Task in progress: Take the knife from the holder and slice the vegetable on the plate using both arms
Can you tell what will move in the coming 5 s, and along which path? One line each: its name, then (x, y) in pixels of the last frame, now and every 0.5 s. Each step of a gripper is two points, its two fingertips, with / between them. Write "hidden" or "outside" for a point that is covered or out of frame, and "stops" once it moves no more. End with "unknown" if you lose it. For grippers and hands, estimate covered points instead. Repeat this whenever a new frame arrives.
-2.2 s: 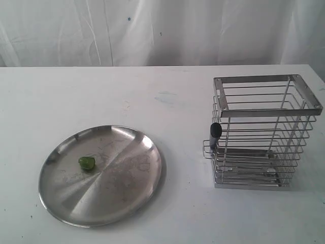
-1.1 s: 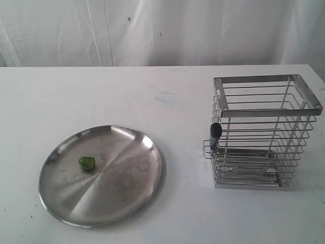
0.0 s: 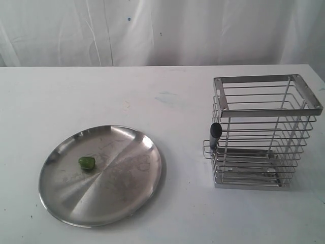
black-handled knife: (215, 138) hidden hidden hidden hidden (215, 138) (215, 138) (214, 138) (214, 138) (214, 137) (215, 125)
robot's right gripper: outside (310, 80)/(310, 80) (243, 149)/(243, 149) (220, 166)/(220, 166) (214, 150)/(214, 150) (201, 107)/(247, 108) (184, 142)/(227, 140) (188, 146)/(227, 142) (195, 146)/(226, 141) (207, 141)/(219, 139) (209, 128)/(223, 128)

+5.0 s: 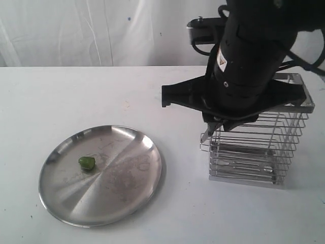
black-handled knife: (215, 125) (206, 118) (167, 128) (128, 137) (142, 138) (152, 137) (154, 127) (156, 123) (156, 131) (155, 143) (157, 138)
metal wire holder rack: (256, 128) (249, 125) stops
robot's left gripper: outside outside outside outside outside outside outside (68, 140)/(70, 140) (137, 182)/(139, 181) (148, 158)/(150, 157) (146, 154)/(147, 154)
robot's right gripper: (209, 128)/(223, 128) (206, 123)/(220, 124) (210, 113)/(225, 116) (133, 140)/(147, 140) (151, 152)/(163, 152) (161, 150)/(171, 150) (160, 133)/(170, 133) (160, 127)/(170, 127) (159, 132)/(169, 132) (157, 160)/(167, 160) (156, 167)/(166, 166)

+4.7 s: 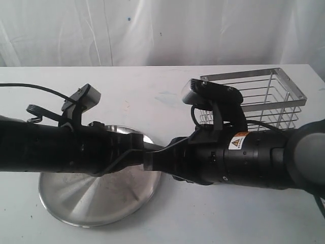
black-handled knife: (155, 149) (159, 130) hidden hidden (151, 152) (154, 151) (158, 150) (157, 147) (143, 135) (143, 127) (148, 122)
robot's left gripper: (148, 156)/(150, 155) (150, 156)/(151, 155) (148, 165)/(150, 165) (154, 157)/(156, 156) (149, 156)/(151, 156) (148, 145)/(150, 144) (151, 145)/(152, 145) (146, 141)/(148, 141) (108, 88)/(110, 88) (38, 84)/(40, 85) (91, 105)/(93, 106)
robot's right gripper: (157, 161)/(167, 160) (158, 142)/(168, 142) (156, 163)/(166, 163) (156, 161)/(166, 162) (155, 167)/(165, 168) (156, 183)/(165, 183) (156, 186)/(166, 186) (156, 181)/(166, 181) (147, 179)/(157, 178) (128, 181)/(138, 180) (147, 150)/(157, 151)

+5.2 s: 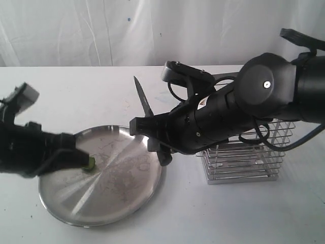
black-handled knife: (150, 120) (155, 115) (162, 110) (171, 116) (174, 118) (174, 117) (174, 117) (174, 114) stops
green vegetable piece: (87, 163) (87, 163) (87, 163) (87, 163) (87, 163) (88, 162) (89, 161) (98, 150) (99, 153) (98, 160) (100, 164)
robot's left gripper: (89, 159)/(90, 158) (63, 172)/(63, 177) (67, 155)/(69, 180) (91, 137)/(91, 160) (86, 142)/(87, 164) (95, 151)/(95, 173) (95, 155)/(95, 169) (106, 142)/(111, 152) (101, 152)/(106, 164) (101, 152)/(107, 168) (95, 126)/(107, 147)
robot's right gripper: (149, 149)/(158, 150) (151, 146)/(160, 147) (156, 139)/(165, 141) (172, 144)/(181, 146) (170, 143)/(179, 145) (170, 141)/(179, 143) (170, 142)/(179, 144) (170, 137)/(179, 140) stops

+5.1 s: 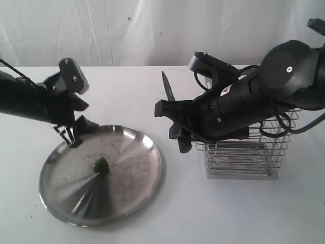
black-handled knife: (174, 112) (126, 157) (120, 171) (115, 181) (116, 180) (115, 183) (115, 186) (116, 183) stops
robot's left gripper: (86, 106)/(101, 126) (52, 112)/(54, 112) (83, 112)/(84, 112) (98, 121)/(99, 120) (102, 125)/(103, 124) (102, 124)/(103, 123) (103, 123)/(104, 122) (103, 124)/(104, 123) (103, 125)/(104, 124) (102, 129)/(103, 128) (102, 135)/(103, 135)
robot's right gripper: (170, 136)/(178, 139) (125, 185)/(135, 185) (113, 213)/(124, 211) (122, 210)/(132, 207) (120, 205)/(130, 201) (120, 208)/(130, 205) (118, 215)/(128, 211) (117, 211)/(127, 206) (122, 205)/(132, 201) (123, 206)/(132, 201) (124, 208)/(134, 204)

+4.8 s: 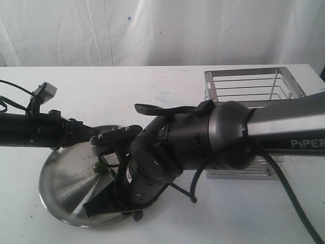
black-handled knife: (118, 182) (119, 185) (120, 187) (121, 189) (121, 190) (121, 191) (121, 191) (121, 191) (121, 191) (123, 195) (128, 203)
robot's left gripper: (102, 135)/(103, 134) (107, 142)/(108, 142) (106, 147)/(108, 147) (110, 161)/(111, 161) (110, 159)/(112, 159) (104, 149)/(106, 149) (99, 162)/(100, 162) (101, 150)/(103, 150) (105, 147)/(106, 147) (111, 154)/(112, 153) (112, 156)/(113, 156)
robot's right gripper: (123, 206)/(133, 202) (124, 208)/(133, 203) (124, 208)/(134, 204) (129, 216)/(138, 211) (129, 219)/(138, 214) (129, 219)/(139, 214) (129, 219)/(139, 214) (129, 219)/(139, 214) (129, 219)/(138, 214) (130, 220)/(140, 216) (139, 233)/(149, 228)

